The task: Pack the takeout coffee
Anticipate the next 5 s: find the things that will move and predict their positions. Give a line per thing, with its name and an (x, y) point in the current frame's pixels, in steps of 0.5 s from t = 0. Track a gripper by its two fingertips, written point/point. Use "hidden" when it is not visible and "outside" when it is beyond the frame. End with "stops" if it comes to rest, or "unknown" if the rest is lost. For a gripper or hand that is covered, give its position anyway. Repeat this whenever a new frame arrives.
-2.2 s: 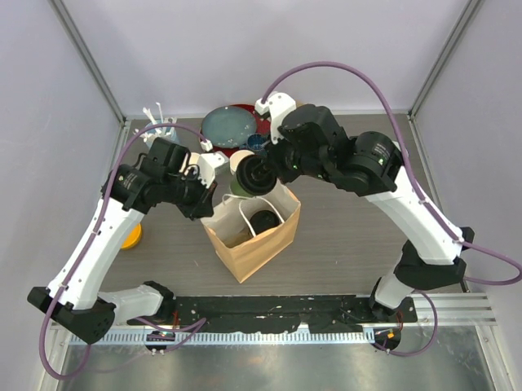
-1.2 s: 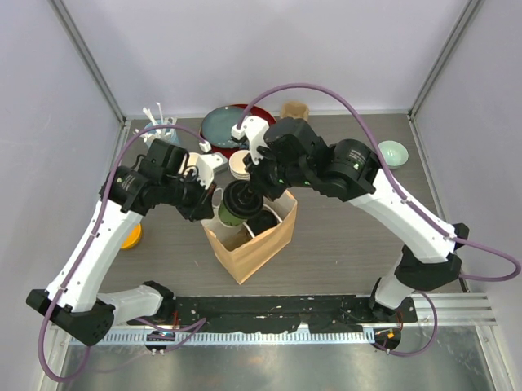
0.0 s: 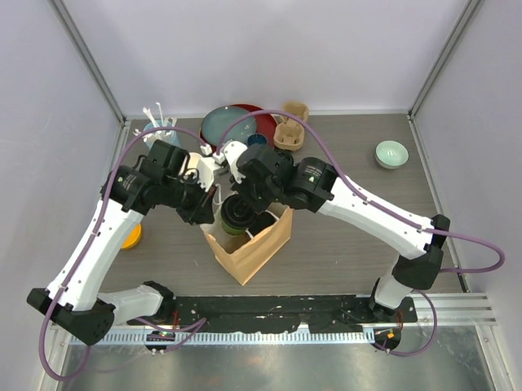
green coffee cup with black lid: (237, 215) (238, 220) (237, 228) (237, 234) (238, 237) (239, 239) (240, 241) (240, 242) (237, 245) (232, 244) (232, 243)
brown paper bag: (247, 234) (248, 233) (249, 232) (251, 231) (252, 231) (253, 231) (253, 233) (253, 238) (251, 244) stops
coffee cup with black lid: (261, 225) hidden hidden hidden hidden hidden (270, 231) (271, 235) (272, 241) (268, 244) (268, 243)
robot's left gripper: (214, 220)/(214, 220) (217, 212)/(217, 212) (216, 213)/(216, 213) (218, 211)/(218, 211) (221, 211)/(221, 211) (216, 211)/(216, 211) (214, 211)/(214, 211) (211, 209)/(211, 209) (212, 208)/(212, 208) (223, 207)/(223, 207) (225, 207)/(225, 207)
robot's right gripper: (246, 201)/(246, 201) (251, 216)/(251, 215) (245, 220)/(245, 220) (249, 230)/(249, 230) (247, 235)/(247, 234) (245, 235)/(246, 234) (245, 234)/(245, 234) (251, 238)/(251, 236) (250, 245)/(253, 231) (238, 244)/(245, 221) (234, 234)/(244, 210)

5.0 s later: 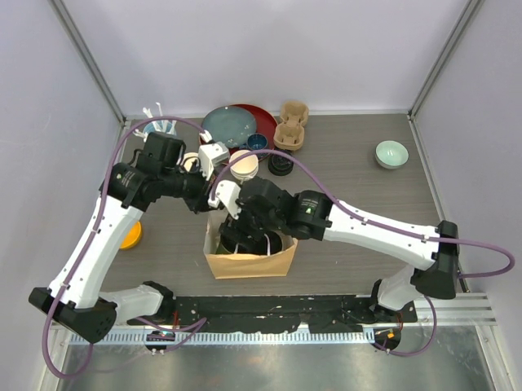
brown paper bag: (250, 242) (254, 236) (254, 234) stops
coffee cup with black lid: (268, 244) (268, 231) (268, 229) stops
robot's left gripper: (225, 206)/(225, 206) (226, 213)/(226, 213) (225, 215)/(225, 215) (225, 215)/(225, 215) (225, 214)/(225, 214) (224, 214)/(224, 214) (219, 202)/(226, 212) (195, 169)/(211, 183) (171, 123)/(182, 125) (155, 117)/(165, 118) (162, 119)/(172, 120)
robot's right gripper: (234, 236)/(244, 212) (230, 225)/(242, 201) (229, 223)/(242, 199) (235, 221)/(249, 198) (238, 216)/(253, 192) (246, 211)/(263, 186) (278, 159)/(305, 144) (301, 128)/(324, 122) (303, 136)/(323, 129) (301, 143)/(320, 135) (300, 144)/(320, 136)

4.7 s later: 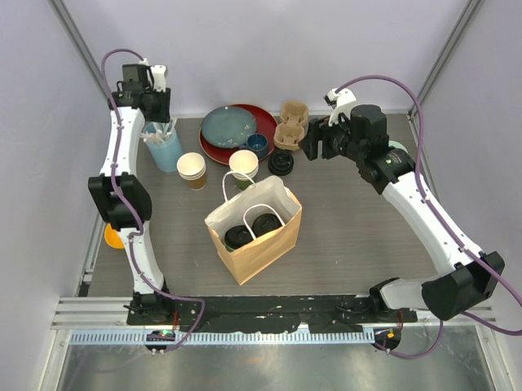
white wrapped straw: (157, 130) (157, 130) (158, 130) (161, 131) (161, 126) (152, 111) (165, 114) (189, 138) (204, 158) (225, 124) (276, 142)
white wrapped straw: (162, 125) (162, 125) (164, 126) (170, 128) stops
robot's left gripper: (160, 118)/(169, 119) (165, 116)/(175, 117) (171, 115)/(174, 115) (170, 119)/(170, 119) (160, 101)/(160, 101) (149, 80)/(150, 80) (145, 67)/(145, 67) (185, 125)/(185, 125) (193, 133)/(193, 133) (167, 118)/(194, 135) (160, 125)/(190, 137)
robot's right gripper: (301, 144)/(320, 136) (300, 144)/(319, 137) (297, 147)/(316, 139) (296, 148)/(314, 140) (295, 148)/(313, 140) (296, 148)/(314, 139) (296, 141)/(313, 131) (217, 155)/(227, 128) (191, 149)/(193, 144) (205, 126)/(205, 125) (261, 140)/(261, 140)

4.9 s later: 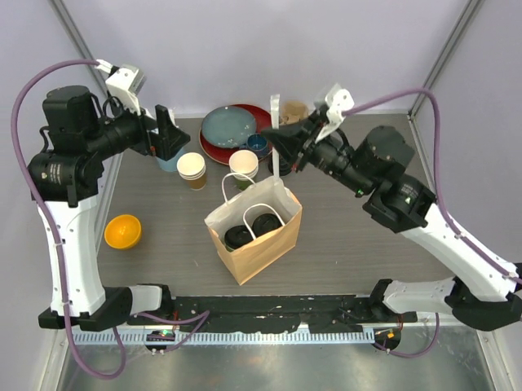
white wrapped straw: (276, 140) (278, 159) (286, 203) stops
white wrapped straw: (172, 129) (172, 129) (172, 129) hidden (172, 129) (172, 129) (172, 129) (169, 125) (162, 113) (165, 100) (191, 140)
robot's left gripper: (160, 123)/(190, 135) (162, 130)/(191, 141) (161, 131)/(191, 143) (159, 130)/(186, 136) (163, 105)/(179, 107) (166, 107)/(177, 107) (170, 109)/(172, 109) (166, 108)/(166, 108) (145, 83)/(146, 83) (141, 64)/(142, 65) (178, 111)/(178, 111)
robot's right gripper: (261, 130)/(262, 129) (267, 150)/(267, 150) (260, 176)/(272, 159) (270, 150)/(291, 130) (273, 158)/(295, 137) (271, 160)/(292, 139) (272, 162)/(293, 140) (272, 163)/(293, 141) (273, 164)/(294, 142) (263, 141)/(284, 116) (197, 160)/(209, 124)

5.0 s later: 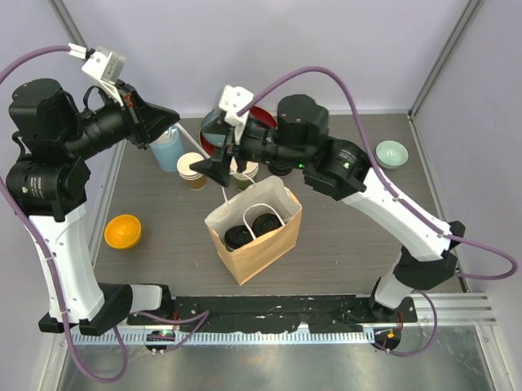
white wrapped straw: (194, 144) (200, 154) (201, 153) (229, 160) (265, 169) (274, 185) (275, 205) stops
robot's left gripper: (179, 114)/(179, 114) (181, 124)/(181, 124) (164, 112)/(192, 130) (160, 116)/(190, 129) (170, 135)/(198, 144) (172, 158)/(199, 165) (169, 165)/(196, 173) (154, 203)/(185, 211) (149, 215)/(178, 220) (153, 217)/(182, 218) (150, 212)/(179, 212)
robot's right gripper: (192, 164)/(204, 129) (178, 142)/(184, 131) (183, 136)/(183, 136) (273, 119)/(273, 118) (260, 156)/(260, 156) (269, 162)/(269, 162) (269, 171)/(293, 153) (349, 156)/(381, 157) (350, 203)/(378, 207) (362, 193)/(388, 205) (364, 193)/(389, 205)

